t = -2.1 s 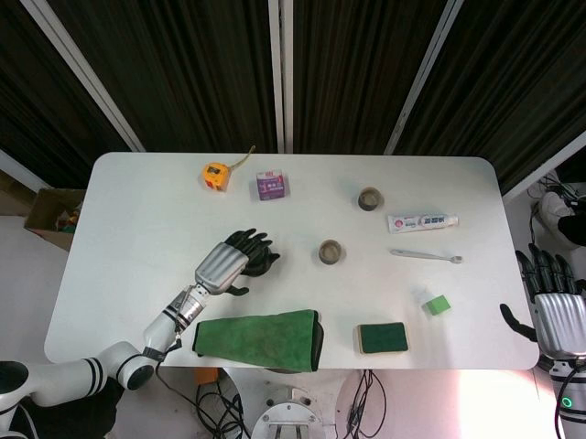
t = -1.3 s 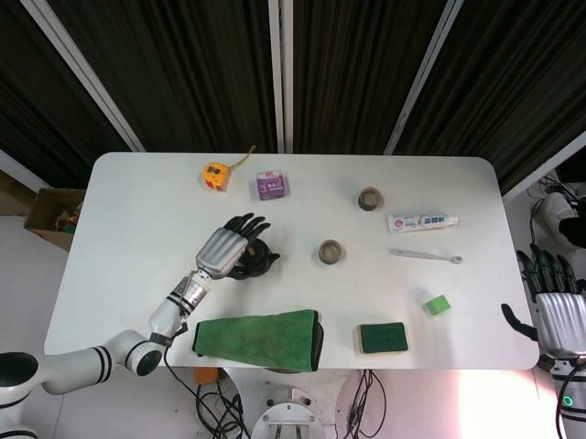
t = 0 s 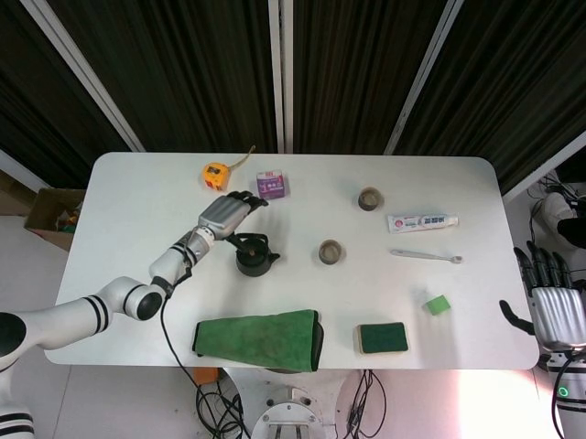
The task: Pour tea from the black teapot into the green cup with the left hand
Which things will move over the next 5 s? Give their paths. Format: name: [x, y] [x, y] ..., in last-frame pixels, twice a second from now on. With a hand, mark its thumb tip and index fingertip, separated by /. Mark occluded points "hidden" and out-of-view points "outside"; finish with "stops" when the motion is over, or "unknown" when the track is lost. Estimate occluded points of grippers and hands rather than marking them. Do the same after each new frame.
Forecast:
left robot hand: [253, 252]/[268, 204] [272, 248]/[263, 228] [275, 251]/[260, 238] [278, 258]/[261, 247] [275, 263]/[259, 249] [274, 269]/[257, 252] [272, 272]/[255, 252] [260, 273]/[254, 251] [265, 267]/[255, 248] [259, 264]/[255, 247] [256, 264]/[255, 245]

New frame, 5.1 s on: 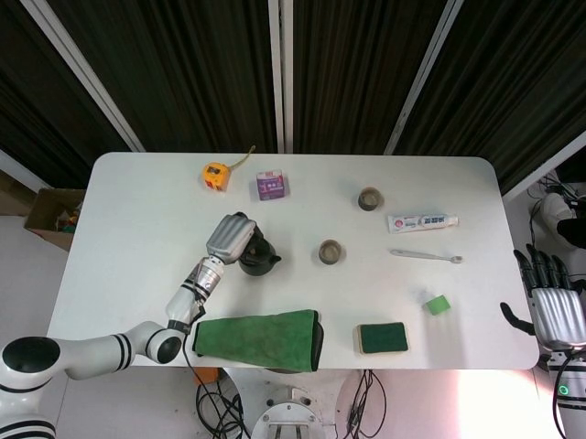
black teapot: [257, 257] [260, 255] [257, 251] [255, 248] [265, 251] [276, 253] [277, 252] [289, 250] [300, 245] [306, 241] [307, 238]
left robot hand: [255, 264]/[255, 245] [259, 261]/[255, 243] [256, 258]/[253, 242] [257, 255]/[253, 240] [269, 257]/[266, 242] [283, 258]/[280, 245] [285, 257]/[283, 245] [297, 256]/[296, 243] [311, 252]/[310, 240] [317, 249]/[317, 237] [318, 250]/[319, 237]
right robot hand: [502, 304]/[515, 251] [503, 304]/[514, 251] [502, 305]/[513, 251] [502, 305]/[513, 251] [504, 303]/[516, 249] [508, 300]/[522, 246] [509, 300]/[524, 246] [512, 300]/[527, 246] [515, 299]/[532, 245] stops

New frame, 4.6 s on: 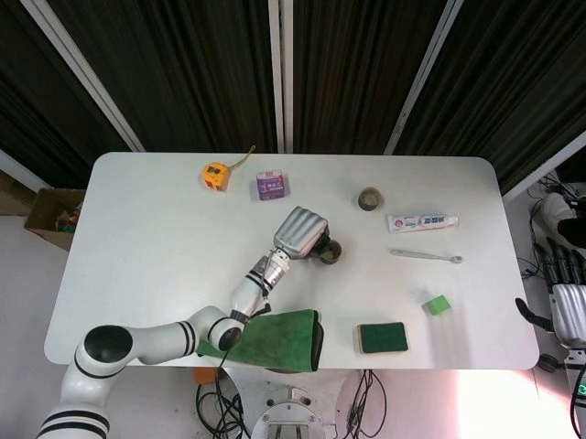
black teapot: [307, 240] [307, 238] [308, 236] [307, 235] [307, 234] [307, 234] [306, 233] [306, 232] [304, 230] stops

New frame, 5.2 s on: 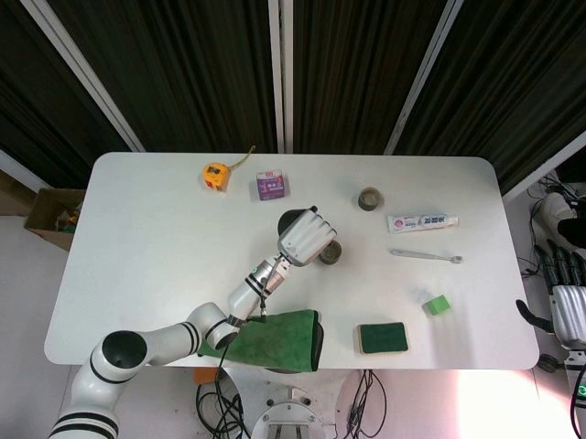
black teapot: [299, 230] [299, 231] [311, 233] [284, 231] [241, 243] [222, 246] [223, 251] stops
left robot hand: [312, 251]/[317, 241] [312, 250]/[316, 239] [322, 243]/[321, 231] [282, 240]/[279, 224] [238, 251]/[236, 236] [221, 255]/[218, 241] [221, 260]/[218, 244] [230, 261]/[223, 244] [236, 260]/[229, 239] [231, 255]/[225, 226] [197, 256]/[186, 208]
right robot hand: [517, 301]/[535, 246] [516, 301]/[534, 246] [516, 302]/[533, 246] [508, 302]/[522, 247] [499, 297]/[511, 243] [495, 298]/[506, 243] [495, 299]/[506, 243] [495, 299]/[506, 244] [496, 299]/[506, 244] [498, 299]/[508, 244] [504, 300]/[516, 245]

